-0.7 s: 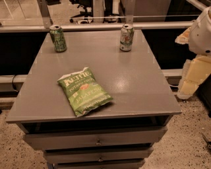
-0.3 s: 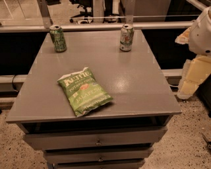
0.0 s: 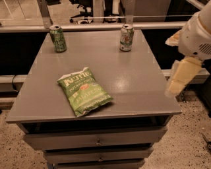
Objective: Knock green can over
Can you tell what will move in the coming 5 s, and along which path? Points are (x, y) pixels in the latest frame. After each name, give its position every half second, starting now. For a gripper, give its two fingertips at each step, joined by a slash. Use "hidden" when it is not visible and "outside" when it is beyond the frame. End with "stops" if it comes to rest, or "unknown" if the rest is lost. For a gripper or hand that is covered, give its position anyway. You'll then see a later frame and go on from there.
robot gripper with yellow fingers: (169, 95)/(166, 43) (129, 85)/(134, 41) (115, 82)/(122, 41) (107, 79)/(116, 39) (86, 69)/(100, 34) (74, 59)/(86, 32) (62, 50)/(72, 30) (52, 44)/(61, 29) (47, 43)/(56, 30) (46, 41)/(53, 32) (50, 38)/(53, 33)

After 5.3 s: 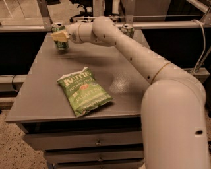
green can: (60, 36) (70, 36) (81, 40) (93, 42) (98, 43) (96, 46) (90, 49) (84, 53) (77, 57) stops
robot gripper with yellow fingers: (52, 36)/(55, 31) (62, 36)/(65, 31) (73, 41)/(76, 35) (85, 46)/(88, 38) (90, 48)/(93, 40) (90, 52)/(93, 43) (86, 56)/(88, 46) (81, 60)/(83, 49) (75, 65)/(79, 51) (77, 66)/(82, 47) (81, 67)/(88, 47)

